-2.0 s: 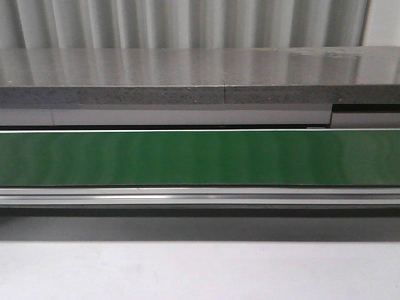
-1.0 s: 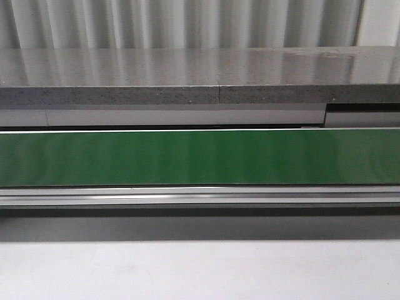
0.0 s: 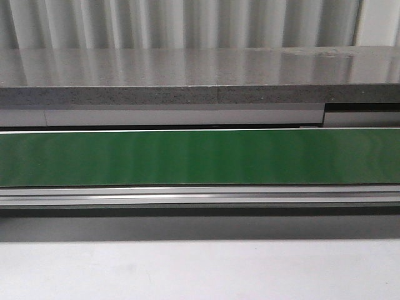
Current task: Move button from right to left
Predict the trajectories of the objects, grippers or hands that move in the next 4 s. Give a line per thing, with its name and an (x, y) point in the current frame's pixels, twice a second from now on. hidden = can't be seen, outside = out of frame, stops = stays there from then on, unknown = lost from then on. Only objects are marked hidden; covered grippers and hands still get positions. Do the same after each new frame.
yellow push button with blue base: hidden hidden hidden (374, 139) (352, 139) (331, 140) (308, 140) (285, 141) (263, 141)

